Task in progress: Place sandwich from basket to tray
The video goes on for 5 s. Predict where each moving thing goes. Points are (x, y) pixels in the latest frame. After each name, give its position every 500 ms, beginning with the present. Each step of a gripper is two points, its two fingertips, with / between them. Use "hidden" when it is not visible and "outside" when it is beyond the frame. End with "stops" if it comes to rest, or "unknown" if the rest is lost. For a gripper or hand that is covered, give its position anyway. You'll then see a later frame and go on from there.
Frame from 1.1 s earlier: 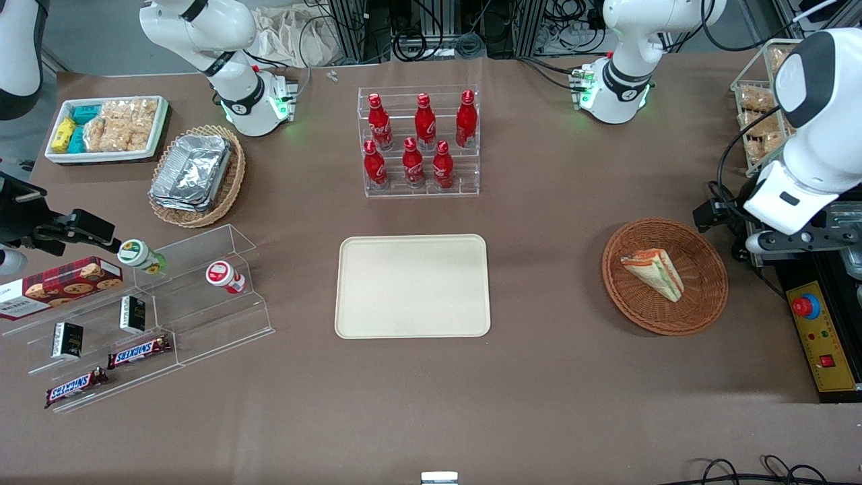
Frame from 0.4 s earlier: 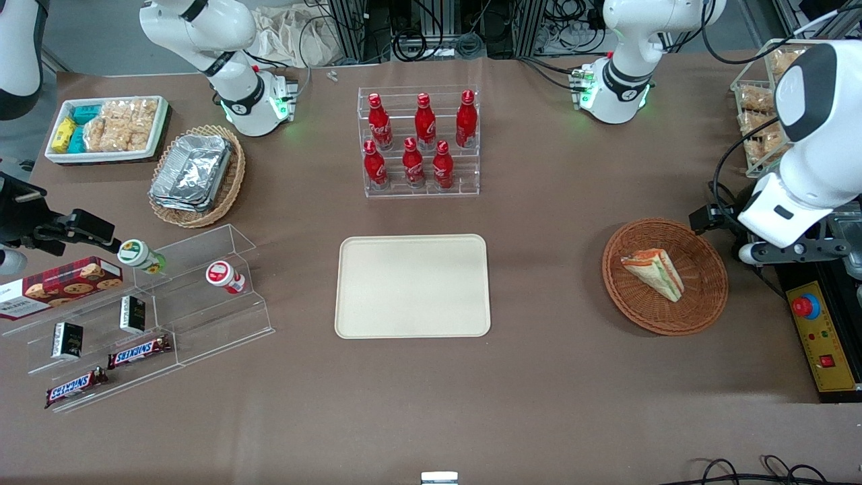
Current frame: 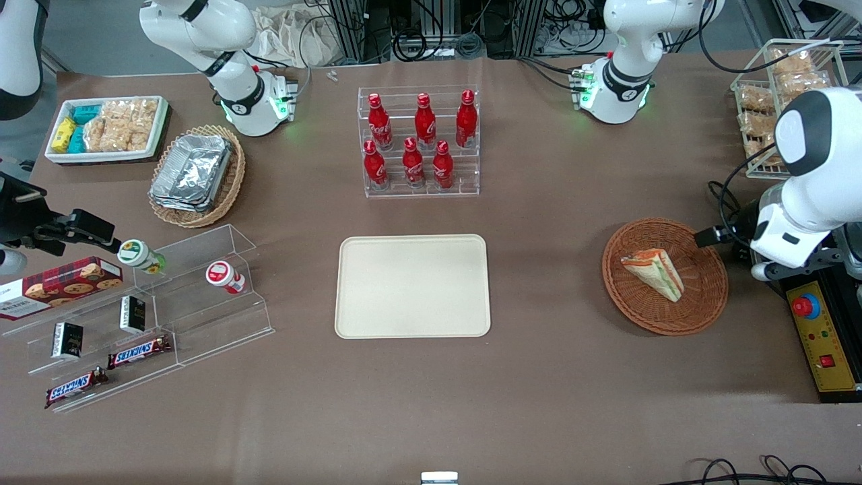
wrapped triangular sandwich: (655, 273) (655, 273) (655, 273) (655, 273) (658, 271) (668, 261) (648, 244) (568, 246) (499, 264) (473, 276) (466, 281)
gripper: (698, 243)/(741, 233) (668, 271)/(697, 249) (650, 280)/(675, 256) (646, 283)/(669, 259) (649, 281)/(661, 268) (669, 262)/(674, 256) (647, 244)/(653, 238) (562, 239)/(569, 236) (489, 255)/(500, 253) (463, 267)/(471, 268) (457, 269)/(481, 271)

